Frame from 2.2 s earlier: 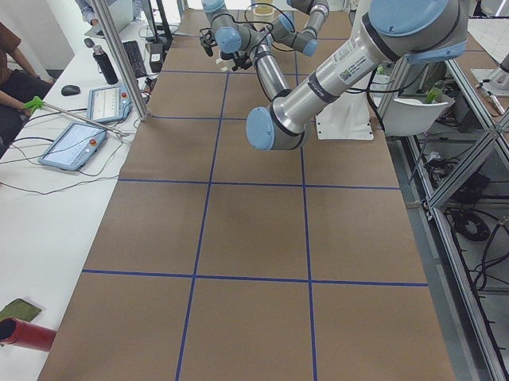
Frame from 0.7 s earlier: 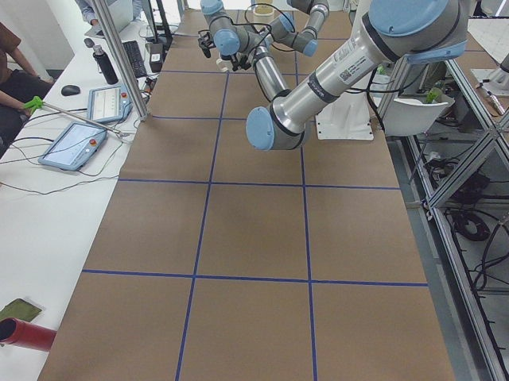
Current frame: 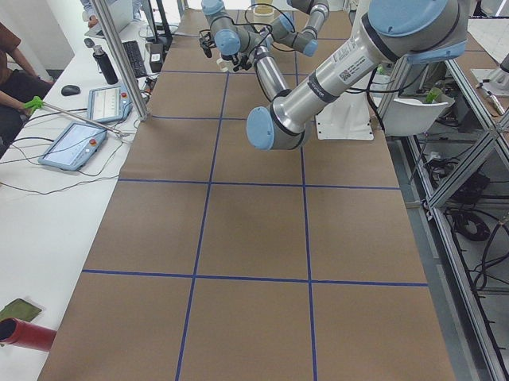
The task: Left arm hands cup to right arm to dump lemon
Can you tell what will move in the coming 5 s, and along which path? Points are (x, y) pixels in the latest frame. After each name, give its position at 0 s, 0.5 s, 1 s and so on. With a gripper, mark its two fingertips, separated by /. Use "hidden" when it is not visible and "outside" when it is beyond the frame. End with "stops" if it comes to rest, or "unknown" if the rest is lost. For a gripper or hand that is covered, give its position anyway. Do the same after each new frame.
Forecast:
white mug: (224, 64) (223, 64) (220, 63) (212, 61) (207, 71) (204, 100) (202, 128) (203, 155) (212, 178) (221, 200) (229, 212)
robot's left gripper: (236, 65)/(235, 63) (236, 64)/(236, 63) (231, 65)/(231, 64) (221, 63)/(221, 62) (208, 64)/(208, 63) (194, 87)/(194, 86) (193, 121)/(193, 120) (215, 173)/(215, 172) (232, 194)/(232, 193) (234, 205)/(234, 205) (235, 212)/(234, 211)
robot's right gripper: (233, 69)/(225, 57) (233, 69)/(225, 56) (233, 69)/(225, 56) (234, 70)/(225, 56) (231, 69)/(223, 55) (217, 57)/(210, 44) (216, 45)/(211, 34) (221, 32)/(217, 23) (224, 31)/(221, 22) stops

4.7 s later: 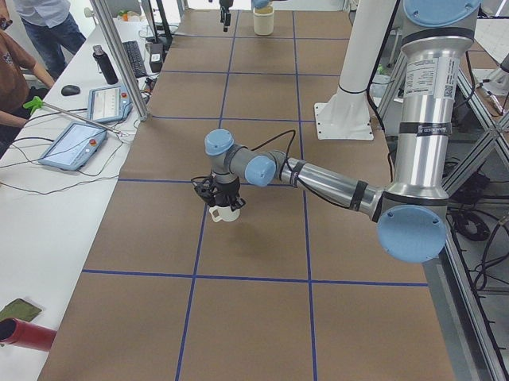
white mug: (225, 211) (233, 213) (240, 214) (240, 214) (240, 214) (240, 214) (240, 214) (240, 214) (240, 214) hidden hidden
robot's left gripper: (234, 209)/(233, 209) (240, 212)/(239, 211) (246, 214)/(243, 211) (253, 209)/(240, 194) (235, 220)/(228, 198) (221, 247)/(220, 220) (222, 252)/(220, 223) (222, 266)/(219, 237) (222, 277)/(224, 248) (214, 285)/(219, 255) (213, 284)/(218, 255)
robot's right gripper: (226, 31)/(223, 22) (227, 31)/(224, 23) (227, 31)/(224, 23) (228, 26)/(226, 17) (236, 11)/(232, 3) (255, 3)/outside outside outside outside (258, 4)/outside (258, 6)/outside

